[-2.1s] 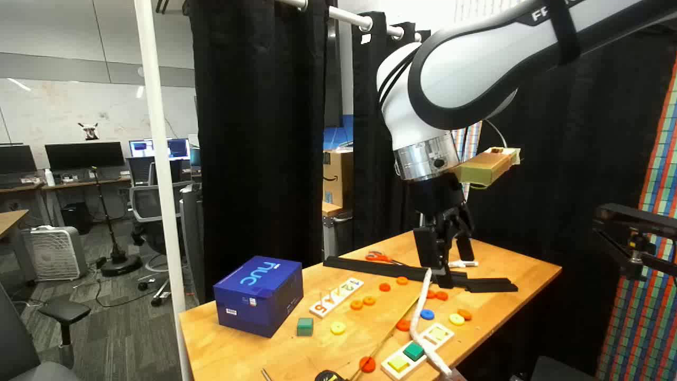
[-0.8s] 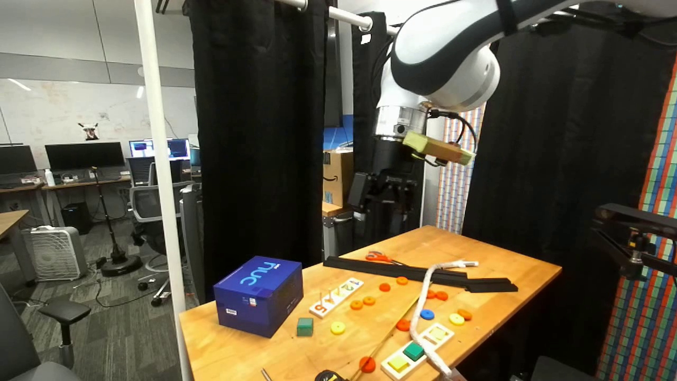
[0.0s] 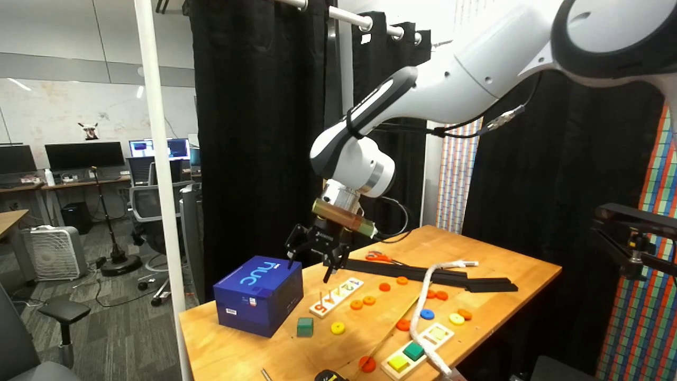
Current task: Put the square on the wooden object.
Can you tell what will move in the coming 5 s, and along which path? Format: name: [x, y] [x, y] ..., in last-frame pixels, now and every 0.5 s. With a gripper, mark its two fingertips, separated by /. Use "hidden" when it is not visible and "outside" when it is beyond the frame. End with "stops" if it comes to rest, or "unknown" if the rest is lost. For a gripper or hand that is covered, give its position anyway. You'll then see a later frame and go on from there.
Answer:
dark green square block: [305, 327] [305, 327] [305, 327] [305, 327] [305, 327] [305, 327] [306, 327] [305, 323] [307, 313] [335, 308] [361, 313]
gripper: [325, 282]/[291, 269] [314, 304]/[282, 292] [319, 319]/[288, 309] [326, 322]/[295, 316] [320, 323]/[289, 318] [320, 329]/[289, 326] [316, 332]/[298, 330] [314, 328]/[299, 326] [312, 318]/[298, 313] [342, 319]/[327, 313] [370, 315]/[354, 308]

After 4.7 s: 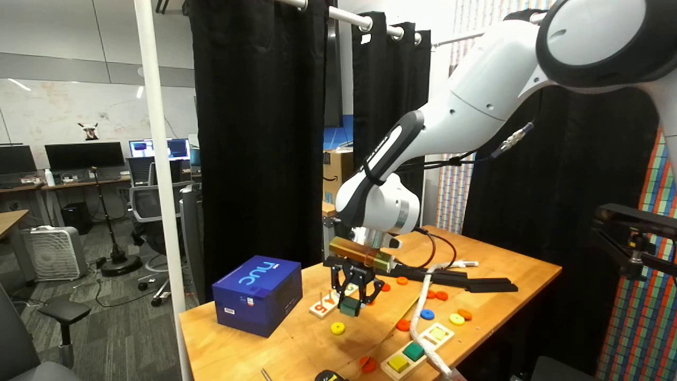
dark green square block: [349, 307] [372, 318] [395, 334] [416, 331] [426, 326] [426, 326] [427, 330] [427, 333] [426, 337] [422, 335] [415, 334]
gripper: [357, 315]/[341, 308] [380, 324]/[364, 315] [401, 344]/[386, 335] [422, 342]/[407, 332] [434, 335]/[421, 325] [432, 335]/[418, 324] [433, 339]/[420, 328] [433, 344]/[420, 334] [432, 347]/[419, 337] [428, 345]/[415, 335] [420, 343]/[407, 333]

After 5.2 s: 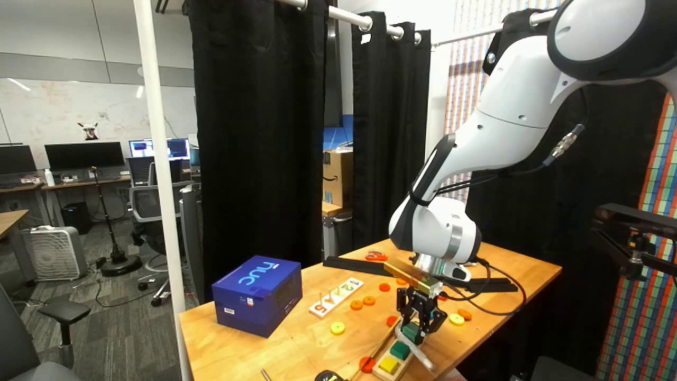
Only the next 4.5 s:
gripper: [418, 343]/[405, 333] [420, 343]/[397, 325] [419, 342]/[393, 321] [410, 321]/[379, 301] [436, 311]/[393, 299] [475, 302]/[430, 304] [501, 289]/[470, 305] [492, 262]/[474, 286] [477, 255]/[447, 265] [477, 255]/[446, 264]

